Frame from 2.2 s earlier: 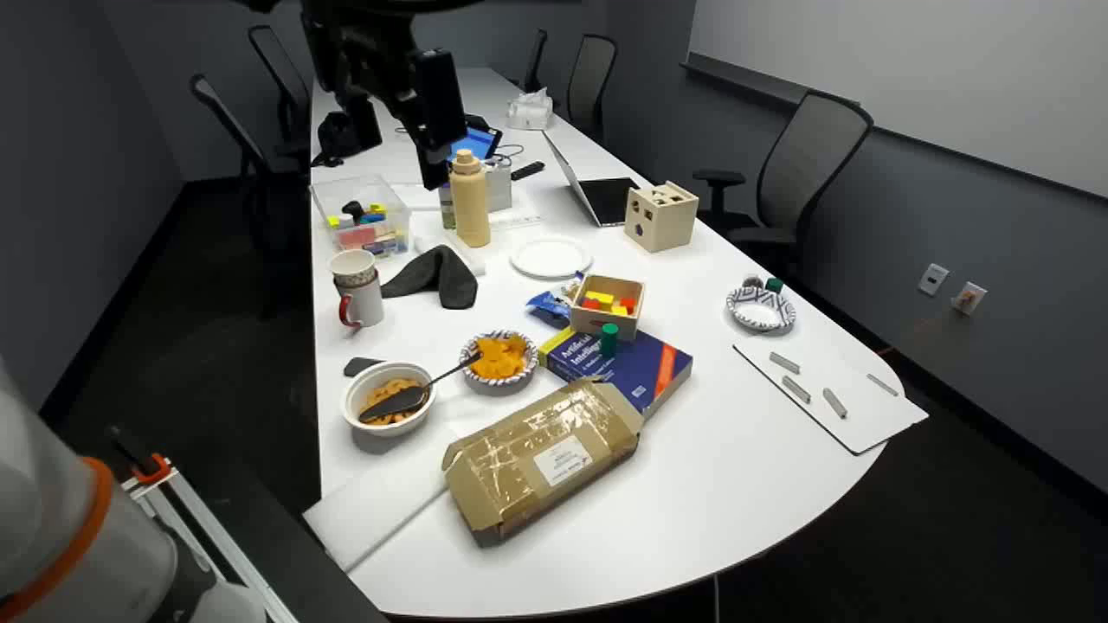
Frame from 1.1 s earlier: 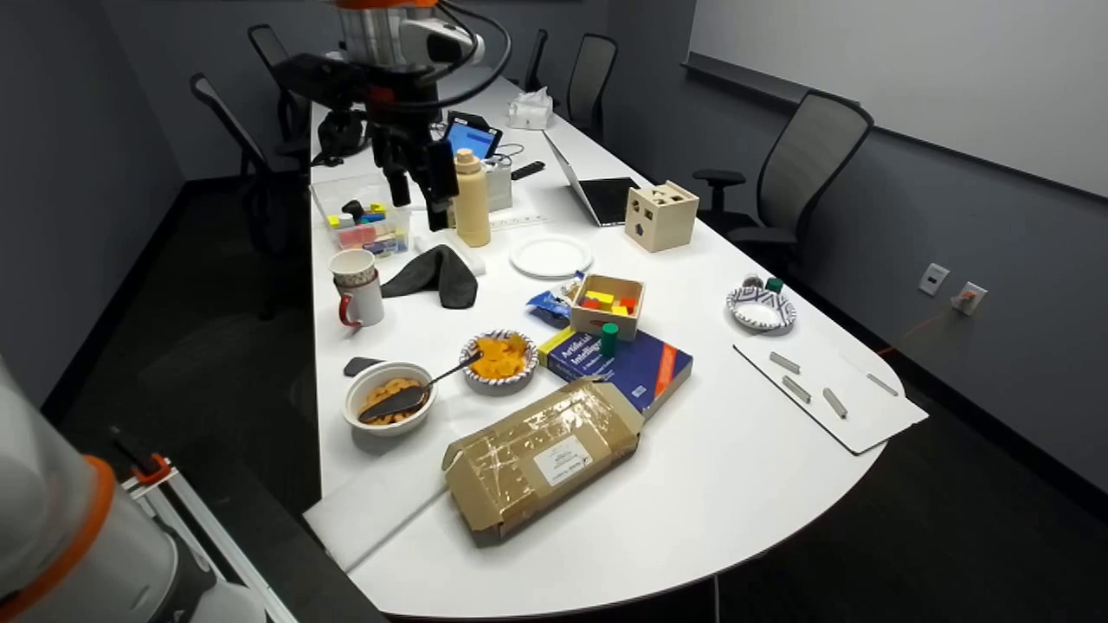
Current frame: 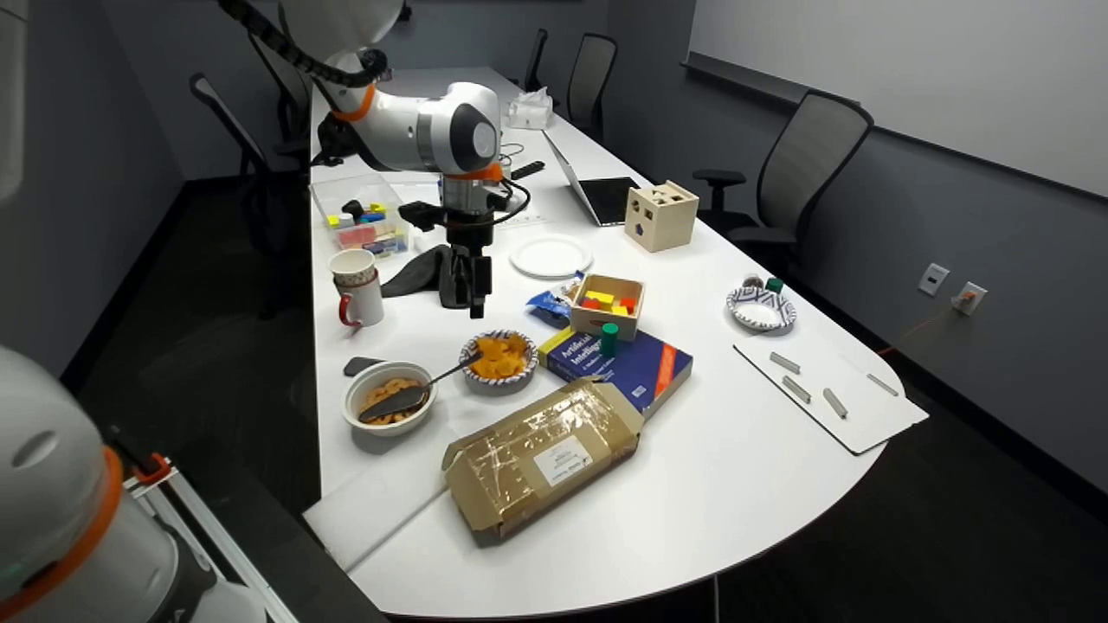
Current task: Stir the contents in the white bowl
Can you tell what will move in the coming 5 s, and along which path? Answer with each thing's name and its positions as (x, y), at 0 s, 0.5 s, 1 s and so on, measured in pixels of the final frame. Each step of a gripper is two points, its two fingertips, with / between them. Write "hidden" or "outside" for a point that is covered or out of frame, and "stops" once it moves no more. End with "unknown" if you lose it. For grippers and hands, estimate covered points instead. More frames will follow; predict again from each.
dark serving spoon: (415, 389) (415, 389) (415, 389) (415, 390) (414, 391) (413, 393) (409, 396) (412, 381) (422, 355) (429, 334) (429, 335)
gripper: (478, 318)/(463, 304) (473, 335)/(464, 329) (470, 353)/(464, 351) (478, 368)/(474, 368) (474, 375)/(471, 378) (475, 382)/(473, 383) (474, 381)/(474, 381) (480, 347)/(480, 347) (481, 296)/(481, 296) (478, 307)/(477, 306) (484, 291)/(483, 290)

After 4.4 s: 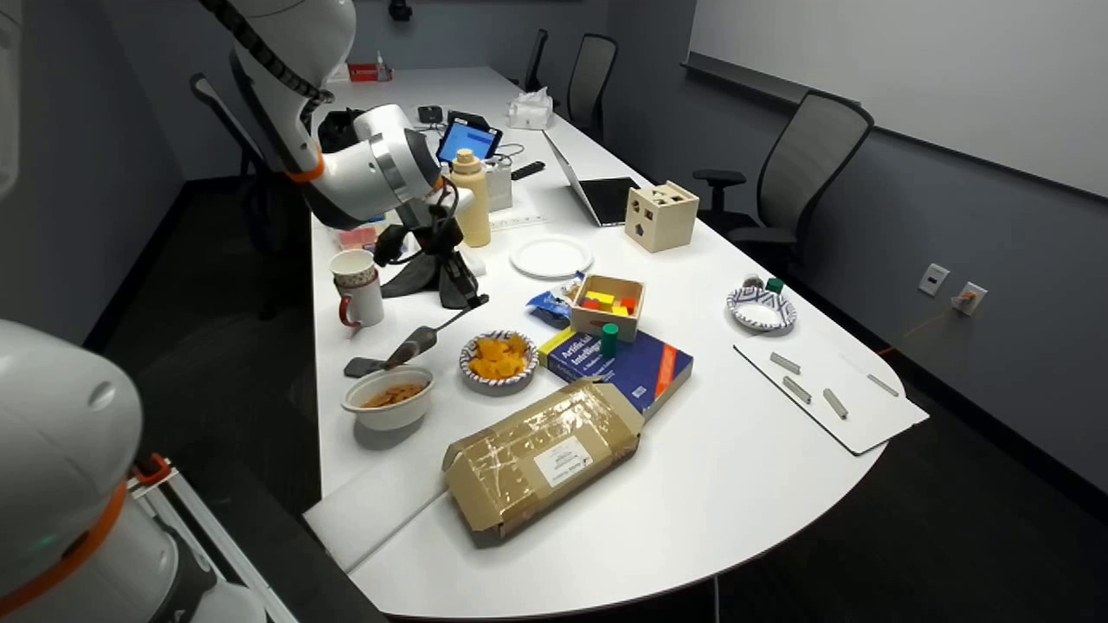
dark serving spoon: (429, 334) (429, 335) (428, 335) (431, 338) (425, 369) (419, 388) (429, 380) (430, 364) (426, 366) (433, 364) (430, 343)
white bowl of pretzels: (390, 400) (390, 400) (390, 400) (390, 400) (390, 400) (384, 406) (394, 397) (404, 382) (402, 382) (404, 381) (406, 367)
gripper: (477, 304)/(477, 304) (482, 297)/(482, 296) (478, 290)/(478, 289) (475, 307)/(475, 306) (473, 331)/(472, 331) (466, 355)/(466, 355) (482, 333)/(481, 332) (471, 322)/(471, 321) (458, 324)/(458, 324) (485, 322)/(485, 321) (482, 296)/(482, 295)

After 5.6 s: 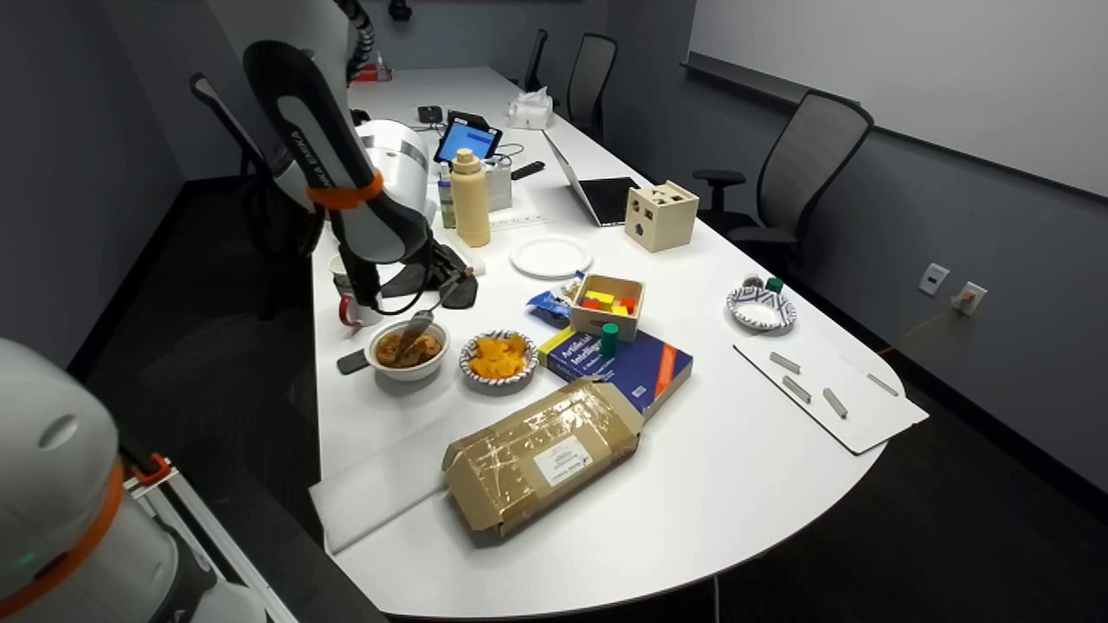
dark serving spoon: (426, 318) (431, 332) (433, 338) (429, 331) (425, 324) (430, 326) (444, 335) (453, 316) (448, 330) (442, 345) (459, 337)
white bowl of pretzels: (409, 350) (410, 353) (411, 354) (412, 352) (413, 351) (417, 354) (424, 364) (424, 367) (424, 370) stops
gripper: (462, 278)/(462, 277) (455, 307)/(454, 306) (479, 301)/(479, 300) (473, 264)/(473, 263) (458, 266)/(458, 265) (460, 291)/(460, 290) (488, 303)/(487, 302) (494, 282)/(493, 281) (483, 277)/(483, 276) (483, 308)/(482, 308) (500, 299)/(499, 299)

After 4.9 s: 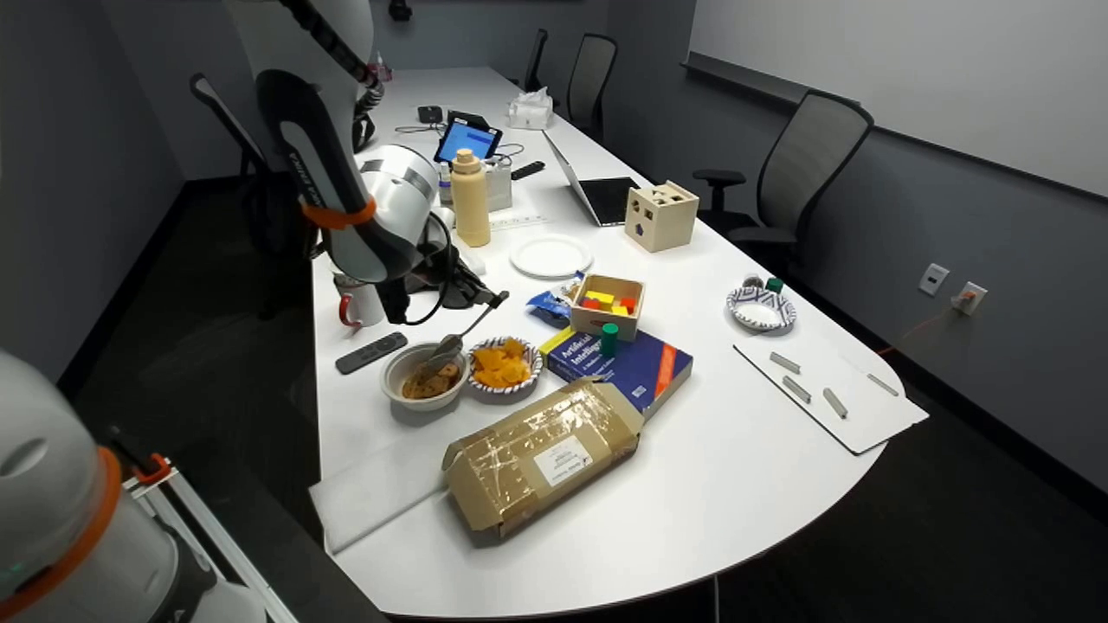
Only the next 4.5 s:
dark serving spoon: (457, 339) (467, 326) (442, 332) (441, 350) (454, 359) (448, 367) (440, 372) stops
gripper: (497, 303)/(496, 302) (503, 286)/(502, 285) (481, 293)/(480, 292) (480, 309)/(479, 308) (497, 316)/(496, 315) (499, 332)/(498, 332) (493, 339)/(492, 338) (491, 356)/(491, 356) (490, 359)/(490, 355) (489, 354)/(489, 338)

